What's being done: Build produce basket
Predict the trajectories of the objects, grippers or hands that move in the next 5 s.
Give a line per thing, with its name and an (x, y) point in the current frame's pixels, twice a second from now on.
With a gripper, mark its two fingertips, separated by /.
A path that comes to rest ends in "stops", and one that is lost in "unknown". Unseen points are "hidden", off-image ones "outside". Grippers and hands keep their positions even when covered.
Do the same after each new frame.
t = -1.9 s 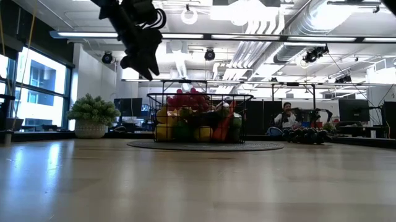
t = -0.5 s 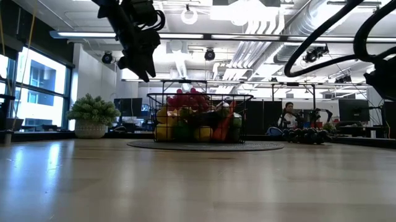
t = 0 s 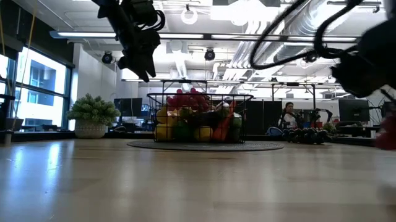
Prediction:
red grape bunch: (392, 131) (307, 109) (241, 80) (218, 65) (219, 65) (222, 68) (227, 81) (227, 98) (224, 105) stops
robot's left gripper: (148, 81)/(154, 77) (148, 82)/(154, 77) (148, 82)/(154, 77) (148, 82)/(154, 77) (144, 83)/(150, 78) (133, 83)/(139, 76) (124, 80)/(130, 72) (82, 73)/(84, 63) (39, 53)/(33, 39) outside outside
robot's right gripper: outside (301, 118)/(301, 119) (223, 79)/(223, 79) (208, 60)/(208, 60) (211, 62)/(211, 62) (215, 65)/(215, 65) (223, 87)/(223, 87) (220, 87)/(220, 88) (219, 87)/(222, 89) (224, 89)/(228, 91) (224, 89)/(228, 91)

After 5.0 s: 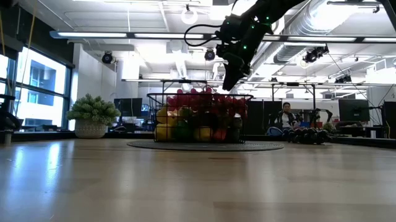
green grape bunch: hidden hidden hidden hidden hidden (85, 86) (131, 76) (162, 68) (168, 76) (170, 95) (172, 94)
robot's left gripper: outside outside outside outside outside (95, 80)/(96, 79) (149, 69)/(150, 68) (168, 52)/(169, 51) (175, 72)/(175, 72) (176, 89)/(178, 87) (175, 89)/(179, 86)
robot's right gripper: (224, 89)/(228, 91) (224, 89)/(228, 91) (224, 89)/(228, 91) (224, 89)/(228, 91) (226, 85)/(231, 86) (229, 83)/(234, 85) (229, 83)/(236, 86) (230, 83)/(239, 87) (229, 83)/(240, 88) (230, 84)/(241, 88) (232, 85)/(244, 89)

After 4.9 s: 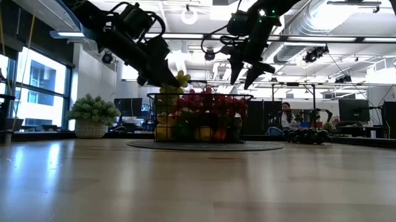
black grape bunch: (306, 136) (306, 136) (306, 136) (306, 136) (306, 136) (307, 136) (308, 136) (293, 133) (268, 108) (243, 83) (219, 64)
robot's left gripper: (175, 89)/(179, 86) (174, 82)/(180, 78) (171, 75)/(178, 71) (170, 62)/(178, 58) (163, 63)/(171, 60) (161, 64)/(169, 60) (161, 64)/(169, 60) (160, 65)/(168, 62) (157, 69)/(165, 66) stops
robot's right gripper: (232, 85)/(244, 89) (236, 86)/(248, 90) (246, 90)/(258, 92) (264, 95)/(275, 95) (285, 115)/(297, 114) (301, 134)/(313, 132) (312, 141)/(314, 140) (294, 130)/(294, 130) (271, 97)/(271, 97) (245, 61)/(245, 61) (223, 53)/(223, 53)

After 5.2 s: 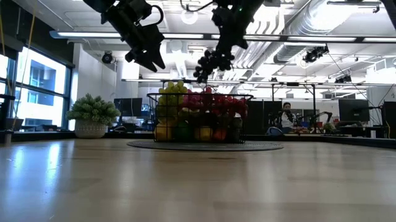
black grape bunch: (212, 64) (217, 84) (226, 93) stops
robot's left gripper: (156, 71)/(164, 68) (156, 71)/(163, 69) (156, 71)/(163, 69) (157, 70)/(163, 65) (154, 65)/(159, 56) (140, 60)/(142, 46) (120, 68)/(120, 51) (113, 76)/(113, 59) (114, 71)/(111, 56) (112, 77)/(109, 62) (113, 76)/(109, 64)
robot's right gripper: (217, 55)/(217, 55) (219, 77)/(219, 77) (223, 81)/(225, 82) (219, 65)/(224, 67) (216, 61)/(221, 64) (212, 46)/(218, 51) (225, 20)/(231, 25) (255, 12)/(261, 16) (279, 21)/(285, 25) (298, 28)/(302, 36) (307, 41)/(306, 52)

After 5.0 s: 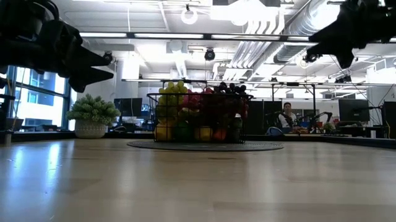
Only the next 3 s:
robot's right gripper: (307, 41)/(306, 52) (309, 62)/(306, 73) (309, 66)/(306, 77) stops

